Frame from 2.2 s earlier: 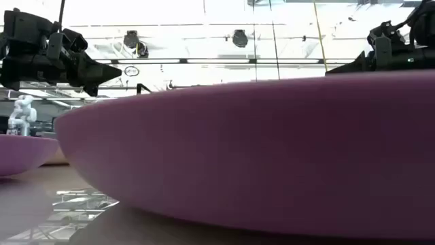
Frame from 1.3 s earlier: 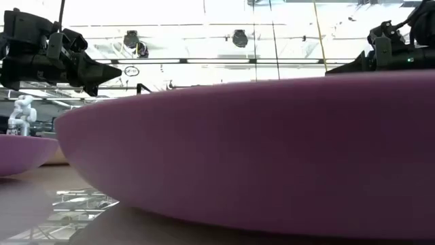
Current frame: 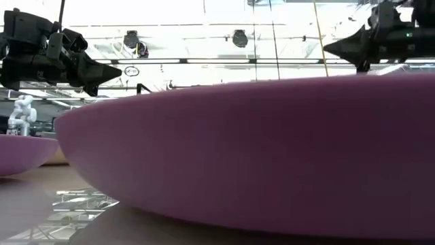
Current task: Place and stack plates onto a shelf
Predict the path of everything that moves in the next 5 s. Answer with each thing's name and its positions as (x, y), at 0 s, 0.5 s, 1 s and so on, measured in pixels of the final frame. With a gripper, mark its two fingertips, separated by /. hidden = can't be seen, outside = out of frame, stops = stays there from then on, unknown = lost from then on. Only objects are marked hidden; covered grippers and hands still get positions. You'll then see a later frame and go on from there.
red plate: hidden hidden hidden hidden hidden hidden hidden hidden hidden (255, 78) (257, 87)
robot's right gripper: (321, 53)/(321, 53) (319, 95)/(320, 95) (319, 91)/(320, 91) (329, 118)/(330, 115) (331, 142)/(332, 138) (338, 151)/(340, 147) (335, 143)/(335, 143) (317, 99)/(317, 99) (277, 51)/(277, 51) (255, 80)/(255, 80) (254, 85)/(254, 84)

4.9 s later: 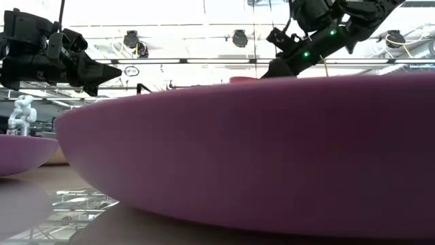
robot's left gripper: (122, 73)/(122, 73) (122, 73)/(122, 73) (122, 73)/(122, 73) (122, 73)/(122, 73) (122, 73)/(122, 73) (122, 57)/(121, 57) (121, 57)/(121, 57) (119, 23)/(119, 23) (111, 46)/(111, 46) (103, 96)/(103, 96) (98, 131)/(92, 129)
robot's right gripper: (255, 85)/(256, 84) (252, 82)/(253, 81) (257, 38)/(256, 41) (273, 28)/(270, 33) (272, 28)/(270, 33) (271, 19)/(268, 24) stops

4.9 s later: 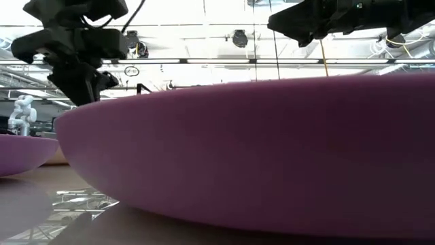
peach plate: (88, 152) (88, 152) (88, 152) (88, 152) (88, 152) (105, 127) (137, 78) (197, 45) (240, 46) (258, 74) (257, 81)
robot's left gripper: (97, 121)/(94, 120) (115, 126)/(114, 122) (88, 138)/(90, 141) (99, 132)/(103, 133) (97, 149)/(102, 151) (82, 157)/(82, 158) (117, 68)/(117, 68) (186, 23)/(186, 23) (237, 53)/(237, 53) (244, 78)/(244, 79) (241, 76)/(237, 82)
robot's right gripper: (271, 22)/(269, 27) (271, 22)/(269, 27) (271, 23)/(269, 28) (271, 24)/(269, 29) (272, 27)/(269, 32) (272, 27)/(269, 32) (273, 18)/(270, 24) outside outside outside outside

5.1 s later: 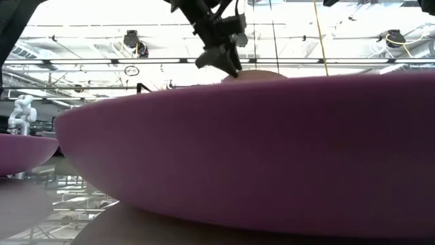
robot's left gripper: (241, 68)/(237, 74) (231, 23)/(232, 23) (231, 33)/(233, 29) (203, 4)/outside (202, 15)/(203, 9) (202, 21)/(203, 15) (201, 27)/(203, 20) (201, 28)/(202, 21) stops
robot's right gripper: outside outside outside outside/(298, 3) (308, 65)/(306, 67) (350, 100)/(346, 106) (381, 136)/(377, 140) (388, 160)/(384, 160) (370, 128)/(370, 128) (332, 58)/(332, 58) outside

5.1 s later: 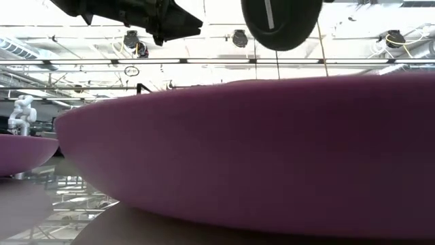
black plate: (281, 10) (267, 38) (254, 73) (255, 84) (254, 86) (254, 86) (254, 86) (254, 86) (254, 87) (254, 89) hidden
beige plate: hidden hidden hidden hidden hidden hidden hidden hidden hidden (240, 36) (249, 66)
robot's left gripper: (201, 30)/(202, 24) (201, 29)/(202, 23) (199, 35)/(200, 28) (200, 33)/(200, 26) (185, 64)/(185, 59) (188, 85)/(175, 92) (200, 132)/(183, 142) (198, 155)/(190, 160) (215, 81)/(214, 81) (228, 29)/(227, 30) (239, 69)/(239, 69)
robot's right gripper: outside (265, 13)/(265, 13) (255, 67)/(255, 67) (254, 64)/(255, 64) (261, 31)/(260, 34) outside outside outside outside outside outside

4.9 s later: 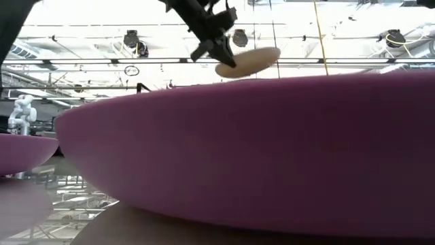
beige plate: (248, 63) (255, 80) (250, 86) stops
robot's left gripper: (236, 65)/(236, 65) (244, 77)/(242, 79) (238, 60)/(235, 68) outside outside (171, 1)/outside (171, 8)/outside (161, 23)/(161, 16) (157, 29)/(158, 22) (153, 29)/(154, 21) (153, 29)/(154, 21)
robot's right gripper: outside outside outside outside outside outside (421, 65)/(402, 81) outside/(424, 95) outside outside outside

